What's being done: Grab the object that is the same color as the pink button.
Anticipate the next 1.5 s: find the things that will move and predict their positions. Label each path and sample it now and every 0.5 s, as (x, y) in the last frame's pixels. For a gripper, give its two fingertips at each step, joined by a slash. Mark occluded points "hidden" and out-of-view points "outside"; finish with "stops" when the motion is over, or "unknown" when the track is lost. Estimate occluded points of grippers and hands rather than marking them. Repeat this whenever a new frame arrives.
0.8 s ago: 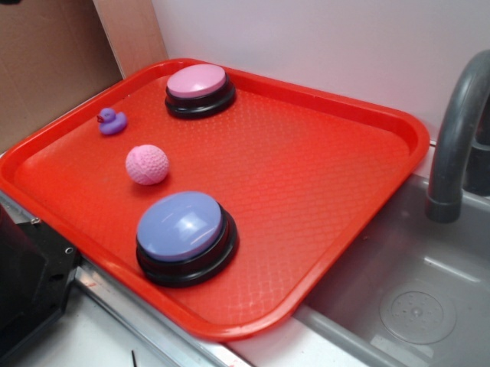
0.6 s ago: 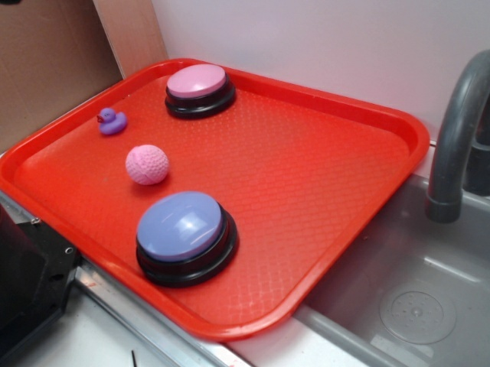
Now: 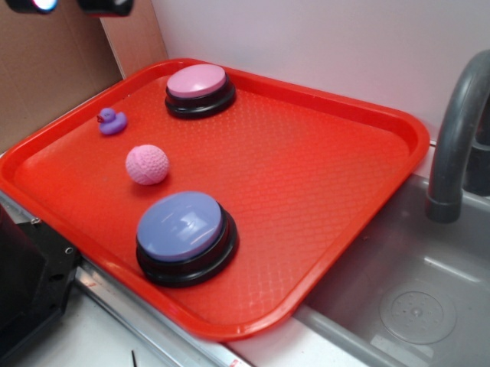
robot's right gripper: (61, 16)/(120, 19) (82, 93)/(147, 90) (112, 148)/(168, 145) (124, 178)/(165, 179)

